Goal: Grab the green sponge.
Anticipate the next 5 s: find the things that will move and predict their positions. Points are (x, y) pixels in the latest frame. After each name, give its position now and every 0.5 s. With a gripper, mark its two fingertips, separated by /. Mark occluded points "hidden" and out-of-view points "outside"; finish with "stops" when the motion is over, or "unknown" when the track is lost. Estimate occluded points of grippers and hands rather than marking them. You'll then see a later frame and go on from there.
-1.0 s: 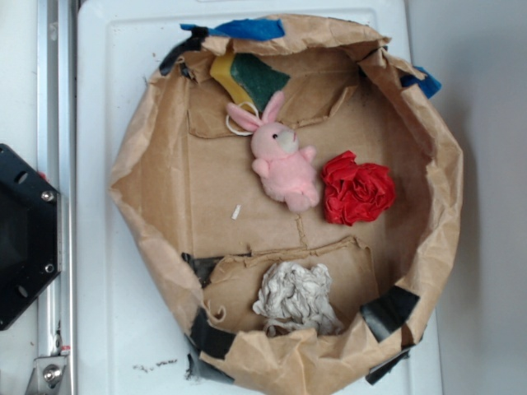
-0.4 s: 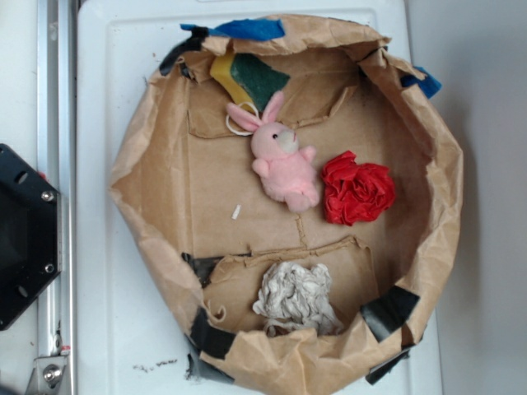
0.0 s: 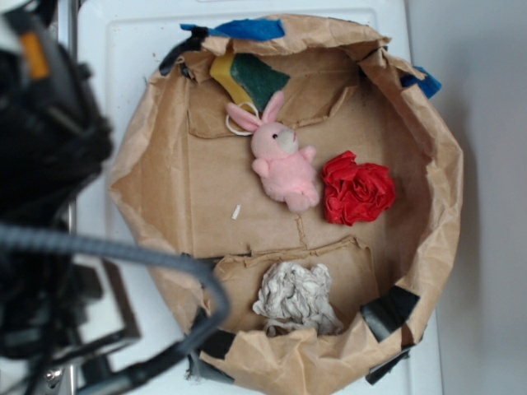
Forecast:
robot's right gripper: (70, 150)/(116, 283) (189, 132)/(209, 253) (214, 124)/(209, 232) (216, 124)/(209, 231) (296, 129)/(250, 208) (317, 129)/(248, 174) (320, 113)/(250, 158) (319, 111)/(249, 155) (302, 93)/(229, 132) (301, 83)/(228, 120) (297, 88)/(228, 121)

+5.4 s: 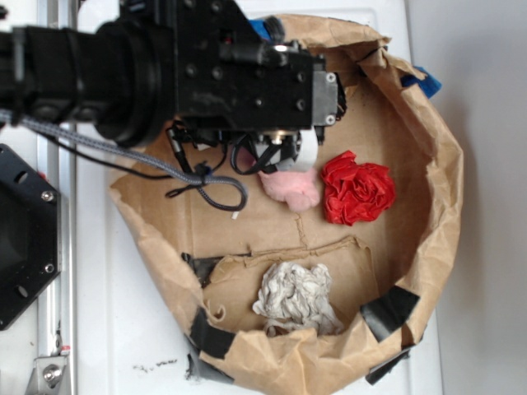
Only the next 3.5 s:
pink plush bunny: (282, 160) (280, 161) (280, 160) (280, 161) (280, 161) (278, 163) (282, 180) (286, 174)
robot's right gripper: (287, 95)/(220, 123) (279, 77)/(212, 106) (272, 51)/(205, 83) (277, 50)/(218, 85) (274, 51)/(224, 82) (268, 58)/(229, 83) (276, 91)/(241, 134) (284, 143)/(271, 200)

